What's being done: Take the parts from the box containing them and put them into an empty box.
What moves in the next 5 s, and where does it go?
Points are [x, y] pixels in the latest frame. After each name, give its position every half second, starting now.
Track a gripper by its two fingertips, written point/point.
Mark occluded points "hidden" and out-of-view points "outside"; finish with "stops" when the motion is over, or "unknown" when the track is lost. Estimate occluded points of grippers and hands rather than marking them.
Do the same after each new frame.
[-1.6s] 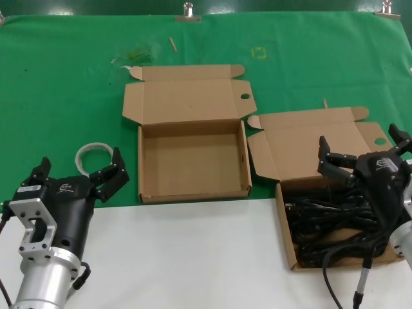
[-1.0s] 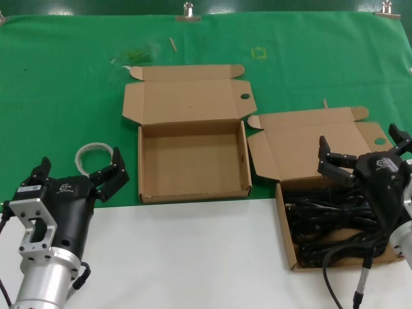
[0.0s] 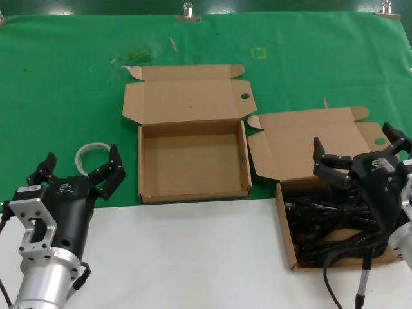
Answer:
robot's left gripper: [52, 154]/[112, 146] [60, 150]/[105, 144] [75, 145]/[93, 142] [81, 143]/[87, 142] stops
robot's right gripper: [317, 141]/[384, 126] [307, 134]/[368, 109] [315, 170]/[358, 120] [350, 257]/[358, 189] [371, 266]/[363, 198] [389, 263]/[377, 198] [386, 240]/[376, 179] [373, 236]/[366, 179] [365, 224]/[360, 180] [364, 223]/[360, 202] [363, 219]/[361, 210]

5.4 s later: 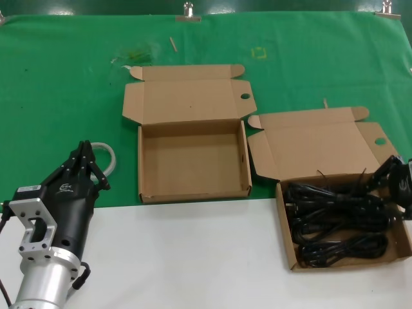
bundled black power cable: [335, 199] [281, 161] [221, 150] [207, 150] [198, 149] [197, 157] [199, 163] stops
robot's left gripper: [81, 143]/[87, 142] [81, 143]/[87, 142] [81, 143]/[87, 142] [81, 143]/[87, 142] [81, 143]/[87, 142] [81, 143]/[87, 142] [81, 143]/[87, 142] [81, 143]/[87, 142] [80, 143]/[88, 142] [73, 145]/[95, 142] [61, 150]/[105, 144]
robot's right gripper: [356, 202]/[355, 195] [304, 166]/[304, 160] [243, 155]/[242, 149] [223, 167]/[223, 162] [218, 153]/[217, 147] [215, 161]/[214, 156] [217, 163]/[216, 157] [212, 160]/[211, 146] [215, 169]/[212, 137] [215, 175]/[217, 124] [215, 169]/[235, 115]

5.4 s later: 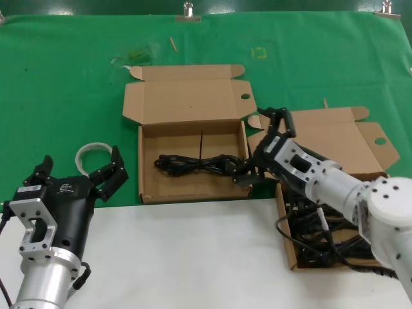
robot's right gripper: [225, 161]/[258, 112] [251, 151]/[299, 115] [291, 144]/[351, 122] [321, 141]/[388, 130] stops

